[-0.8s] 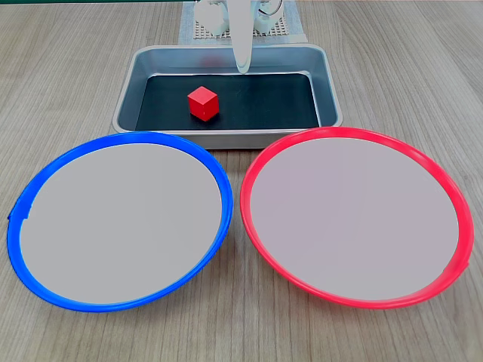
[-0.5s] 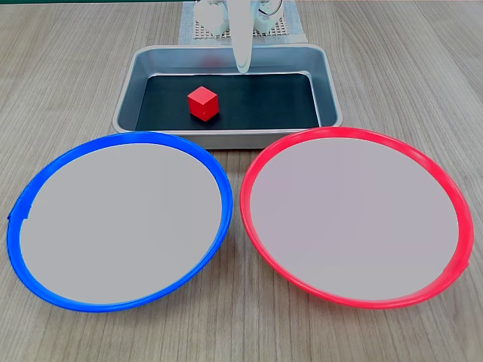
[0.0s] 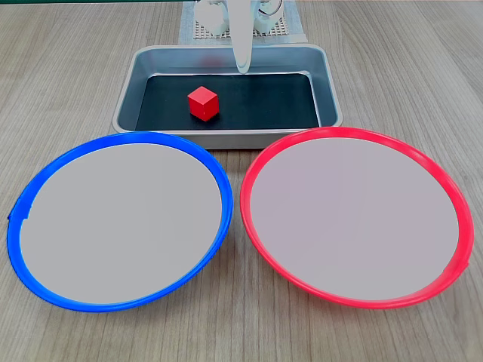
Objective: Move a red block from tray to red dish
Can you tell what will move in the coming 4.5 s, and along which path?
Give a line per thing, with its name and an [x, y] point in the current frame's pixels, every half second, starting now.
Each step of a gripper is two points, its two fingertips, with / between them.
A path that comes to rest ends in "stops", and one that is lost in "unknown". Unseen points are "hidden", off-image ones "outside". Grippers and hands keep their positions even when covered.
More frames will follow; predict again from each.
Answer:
red block: [203, 103] [203, 103] [203, 103] [203, 103] [246, 114] [301, 128] [355, 142] [348, 226] [352, 248] [354, 249]
white robot gripper: [243, 71]/[243, 74] [243, 71]/[243, 74] [210, 49]/[217, 49] [179, 79]/[200, 62] [229, 105]/[241, 86] [299, 126]/[296, 110] [369, 148]/[351, 134] [366, 182]/[324, 171] [273, 77]/[264, 76] [243, 65]/[243, 67]

